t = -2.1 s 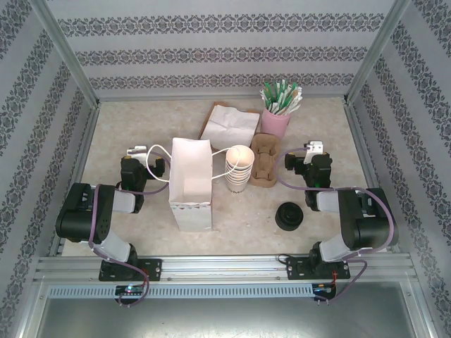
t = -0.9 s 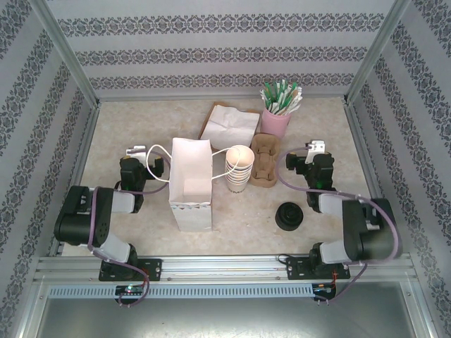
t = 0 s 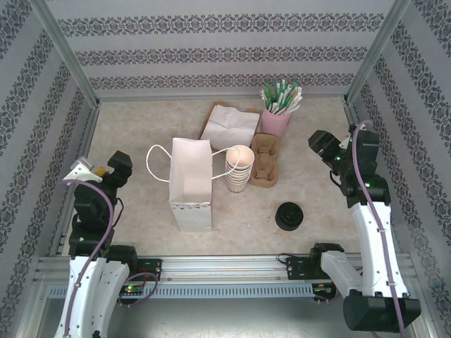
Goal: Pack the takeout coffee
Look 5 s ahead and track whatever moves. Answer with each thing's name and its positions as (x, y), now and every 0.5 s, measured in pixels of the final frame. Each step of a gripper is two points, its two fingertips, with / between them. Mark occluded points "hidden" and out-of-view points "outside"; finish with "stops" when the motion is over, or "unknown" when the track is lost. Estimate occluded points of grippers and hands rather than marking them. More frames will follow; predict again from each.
black paper coffee cup: (240, 161) (240, 161) (239, 161) (239, 161) (238, 157) (242, 143) (266, 136) (278, 173) (259, 201) (255, 208) (256, 209)
robot's left gripper: (104, 167)/(121, 152) (126, 163)/(143, 151) (129, 162)/(144, 154) (119, 163)/(136, 154) (119, 163)/(135, 154) (115, 166)/(131, 157) (108, 172)/(124, 161) (113, 177)/(128, 166) (120, 184)/(133, 171) (124, 186)/(137, 173) (126, 187)/(138, 174)
robot's right gripper: (315, 137)/(328, 149) (259, 150)/(267, 153) (254, 154)/(260, 157) (251, 156)/(254, 157) (253, 153)/(253, 153) (257, 140)/(257, 140) (283, 129)/(283, 130) (298, 172)/(299, 172) (272, 198)/(272, 198) (269, 202)/(269, 202) (267, 203)/(274, 205)

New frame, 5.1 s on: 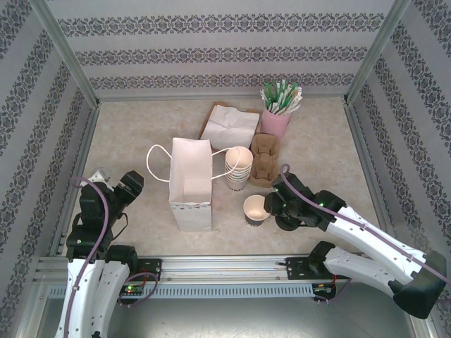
black plastic lid: (289, 215) (289, 215) (289, 215) (289, 215) (289, 215) (289, 215) (289, 215) (289, 214) (290, 214) (291, 207) (277, 201)
robot's right gripper: (268, 203)/(276, 204) (281, 202)/(302, 209) (282, 209)/(304, 217) (282, 209)/(303, 216) (281, 209)/(301, 216) (282, 209)/(302, 216) (282, 208)/(303, 216) (283, 210)/(303, 217) (284, 210)/(302, 216) (286, 205)/(303, 211) (271, 194)/(289, 194)

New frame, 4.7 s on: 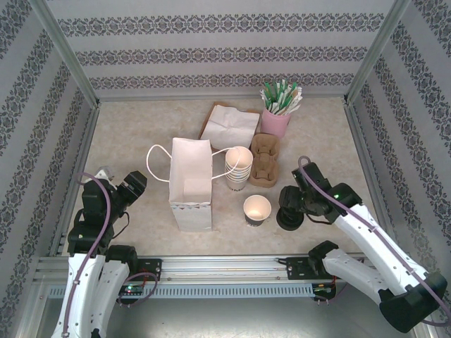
black plastic lid: (292, 202) (266, 201) (258, 204) (257, 206) (257, 206) (258, 207) (258, 207) (257, 207) stops
robot's right gripper: (285, 199)/(303, 203) (261, 200)/(279, 197) (252, 207)/(270, 202) (249, 209)/(267, 203) (249, 209)/(267, 203) (252, 208)/(269, 202) (252, 208)/(269, 203) (252, 207)/(269, 204) (248, 208)/(265, 206) stops

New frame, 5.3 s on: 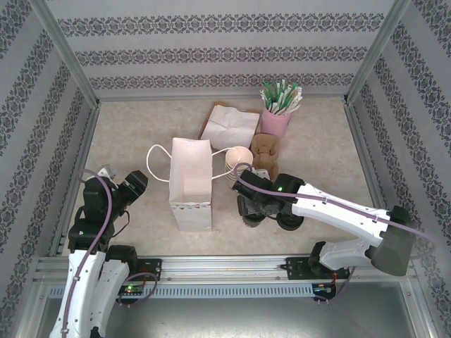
robot's left gripper: (130, 187)/(143, 175) (129, 180)/(141, 170) (136, 159)/(149, 151) (147, 126)/(163, 122) (171, 117)/(183, 127) (190, 130)/(197, 144) (191, 135)/(194, 141) (192, 138)/(192, 138) (191, 138)/(191, 138) (188, 139)/(188, 139) (181, 141)/(182, 142)
robot's right gripper: (245, 206)/(267, 203) (249, 201)/(271, 198) (281, 173)/(300, 176) (275, 159)/(291, 160) (270, 157)/(286, 157) (268, 155)/(285, 155) (268, 155)/(285, 154) (268, 154)/(285, 154) (268, 154)/(284, 154) (267, 154)/(284, 154) (262, 159)/(278, 159)

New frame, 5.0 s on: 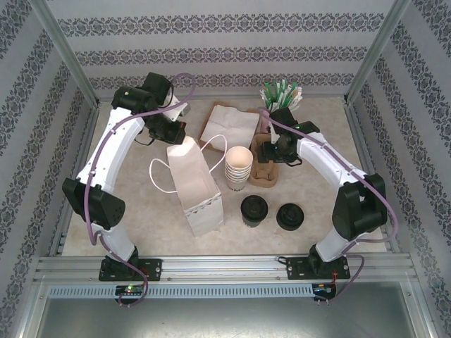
brown cardboard cup carrier: (265, 159) (265, 159) (265, 159) (265, 159) (265, 159) (265, 159) (265, 159) (265, 159) (266, 156) (271, 148) (276, 135)
robot's left gripper: (181, 141)/(182, 142) (172, 133)/(187, 137) (147, 140)/(165, 142) (142, 149)/(160, 147) (140, 149)/(158, 147) (140, 150)/(158, 148) (140, 151)/(157, 148) (140, 151)/(157, 148) (139, 151)/(156, 148) (133, 148)/(151, 146) (123, 132)/(139, 129)
robot's right gripper: (263, 159)/(278, 159) (260, 155)/(275, 155) (260, 158)/(272, 158) (260, 157)/(272, 157) (259, 158)/(271, 159) (260, 157)/(270, 158) (260, 157)/(271, 158) (261, 157)/(270, 158) (261, 154)/(270, 155) (265, 147)/(274, 149) (275, 138)/(285, 139)

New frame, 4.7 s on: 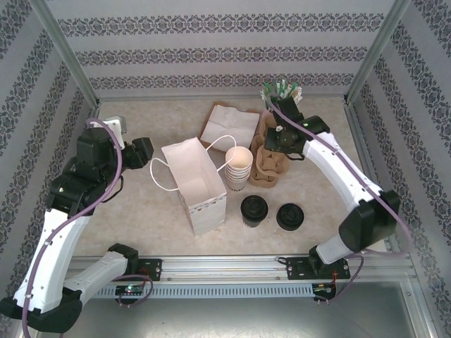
brown cardboard cup carrier: (273, 143) (277, 130) (232, 121) (189, 140) (190, 149) (189, 156) (189, 163) (191, 171) (192, 174) (193, 177) (195, 180)
robot's left gripper: (130, 145)/(148, 142) (116, 125)/(131, 120) (139, 152)/(148, 144) (153, 162)/(162, 154) (154, 163)/(163, 156) (141, 160)/(152, 152) (132, 155)/(144, 146) (131, 154)/(144, 145) (134, 153)/(146, 145) (137, 152)/(150, 144) (149, 152)/(161, 146)
robot's right gripper: (270, 144)/(279, 145) (272, 130)/(283, 131) (237, 113)/(247, 110) (187, 143)/(197, 138) (188, 156)/(198, 151) (186, 158)/(195, 153) (184, 164)/(194, 160) (185, 170)/(195, 166) (186, 173)/(196, 169) (186, 176)/(195, 172) (189, 178)/(198, 174)

